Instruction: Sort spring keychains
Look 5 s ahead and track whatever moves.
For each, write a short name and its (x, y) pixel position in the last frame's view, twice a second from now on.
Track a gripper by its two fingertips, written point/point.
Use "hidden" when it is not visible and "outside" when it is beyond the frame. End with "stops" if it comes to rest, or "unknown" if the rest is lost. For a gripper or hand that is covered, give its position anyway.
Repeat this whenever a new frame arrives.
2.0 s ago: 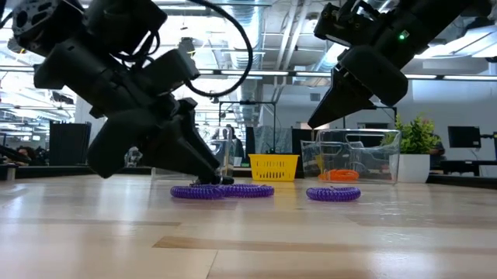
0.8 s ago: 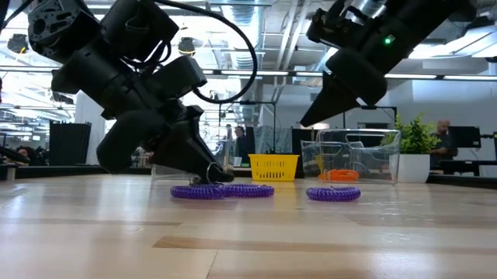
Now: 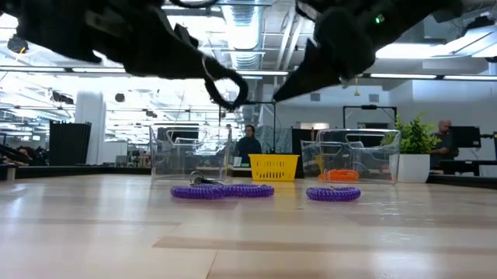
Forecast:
black spring keychain: (227, 88) (227, 82) (221, 84) (225, 84) (227, 86) (227, 89) (227, 89) (231, 86) (252, 89) (268, 108) (270, 115)
robot's left gripper: (225, 73)/(223, 73) (224, 64)/(222, 63) (224, 63)/(222, 62) (224, 64)/(222, 62) (224, 64)/(222, 62) (225, 64)/(223, 63) (224, 69)/(220, 66) (195, 101)/(184, 98) (170, 91)/(160, 85) (172, 88)/(162, 82) (175, 81)/(166, 74)
robot's right gripper: (276, 100)/(277, 100) (260, 67)/(258, 69) (238, 75)/(236, 75) (238, 65)/(235, 67) (237, 69)/(231, 73) (233, 77)/(229, 79) (232, 80)/(232, 81) (233, 80)/(233, 80) (257, 66)/(257, 66) (264, 98)/(266, 98) (272, 109)/(273, 110)

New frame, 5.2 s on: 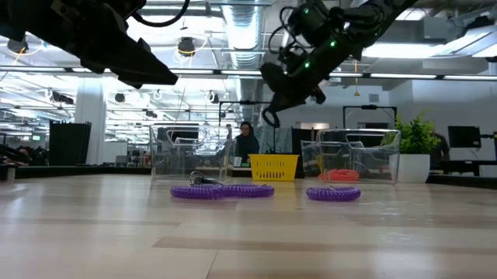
black spring keychain: (270, 118) (268, 134) hidden hidden hidden hidden hidden hidden hidden hidden hidden
robot's left gripper: (176, 80)/(166, 73) (176, 78)/(167, 69) (176, 78)/(167, 69) (177, 78)/(167, 69) (176, 78)/(168, 69) (176, 78)/(168, 69) (168, 74)/(155, 61) (158, 94)/(146, 81) (115, 103)/(102, 85) (120, 91)/(107, 74) (141, 129)/(137, 121)
robot's right gripper: (270, 111)/(271, 111) (266, 127)/(268, 128) (266, 129)/(273, 130) (245, 107)/(251, 108) (234, 94)/(240, 96) (227, 80)/(232, 84) (208, 127)/(214, 128) (208, 152)/(214, 153) (214, 156)/(220, 158) (215, 154)/(223, 156) (206, 185)/(214, 185)

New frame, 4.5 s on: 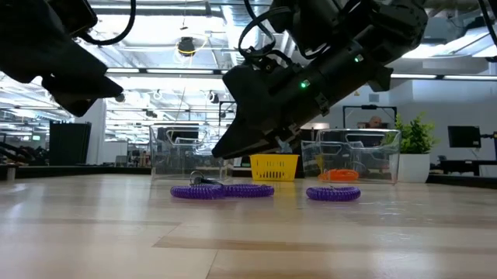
black spring keychain: (207, 184) (204, 184) (201, 183) (201, 180) (203, 174) (205, 169) (239, 150) (255, 141) (266, 135) (278, 128) hidden
robot's left gripper: (120, 91)/(107, 74) (141, 129)/(137, 121) (142, 126)/(137, 118) (142, 125)/(137, 117) (143, 126)/(138, 118) (162, 130)/(159, 125) (184, 129)/(179, 126) (198, 112)/(195, 107) (204, 106)/(203, 102) (207, 99)/(207, 94) (207, 98)/(207, 93)
robot's right gripper: (215, 154)/(223, 156) (206, 185)/(214, 185) (201, 201)/(208, 201) (203, 200)/(206, 200) (191, 186)/(193, 186) (200, 163)/(201, 162) (236, 143)/(236, 142) (280, 105)/(280, 105) (284, 101)/(285, 101) (275, 119)/(276, 119) (270, 128)/(271, 127)

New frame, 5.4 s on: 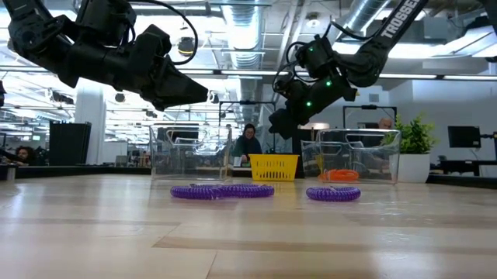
purple spring keychain: (333, 194) (333, 194) (333, 194) (333, 194) (333, 193) (333, 193) (342, 188) (337, 196) (338, 195) (336, 195) (333, 194)
robot's left gripper: (207, 98)/(207, 93) (207, 99)/(206, 94) (204, 91)/(202, 83) (209, 80)/(206, 69) (259, 121)/(258, 111) (262, 122)/(263, 110) stops
robot's right gripper: (270, 131)/(273, 128) (273, 103)/(278, 99) (286, 93)/(288, 91) (309, 105)/(311, 102) (347, 127)/(342, 124) (351, 191)/(346, 184) (361, 193)/(353, 186) (353, 191)/(348, 186) (351, 189)/(350, 187) (345, 189)/(343, 186) (339, 189)/(337, 185)

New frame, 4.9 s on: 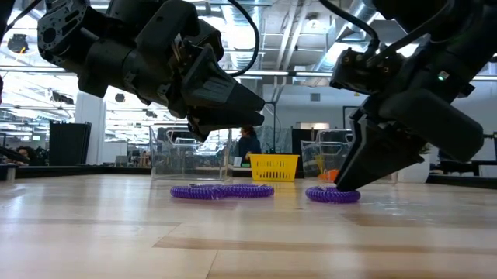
purple spring keychain: (333, 195) (333, 193) (330, 189) (336, 190) (322, 165) (303, 105) (298, 84) (296, 88) (295, 91) (297, 93) (302, 94)
robot's left gripper: (263, 120)/(263, 107) (263, 120)/(263, 107) (263, 120)/(263, 107) (263, 119)/(263, 107) (263, 116)/(263, 102) (281, 80)/(280, 61) (282, 78)/(282, 58) (309, 105)/(313, 88) (310, 112)/(314, 96) (307, 117)/(307, 111) (307, 116)/(307, 113)
robot's right gripper: (340, 190)/(338, 185) (339, 191)/(337, 186) (334, 200)/(333, 197) (334, 199)/(333, 198) (322, 166)/(321, 166) (301, 102)/(301, 102) (298, 81)/(298, 81) (298, 76)/(298, 75) (300, 78)/(300, 78) (300, 80)/(300, 79) (304, 86)/(304, 85)

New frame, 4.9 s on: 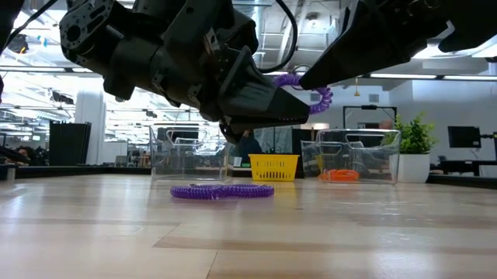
purple spring keychain: (302, 94) (300, 93) (287, 116) (247, 77) (221, 68) (212, 100) (203, 112) (193, 138) (206, 167) (210, 174) (210, 174)
robot's left gripper: (307, 116)/(307, 113) (307, 115)/(307, 112) (292, 136)/(292, 133) (250, 96)/(251, 94) (223, 83)/(225, 83) (210, 109)/(212, 110) (203, 120)/(205, 120) (198, 140)/(200, 139) (199, 149)/(204, 147) (225, 120)/(230, 117) (242, 99)/(245, 95)
robot's right gripper: (304, 86)/(304, 85) (306, 87)/(303, 86) (325, 120)/(317, 106) (325, 132)/(317, 115) (303, 137)/(298, 122) (303, 145)/(300, 132) (311, 159)/(308, 147) (299, 168)/(296, 158) (299, 168)/(296, 158) (291, 166)/(287, 157) (288, 163)/(284, 154)

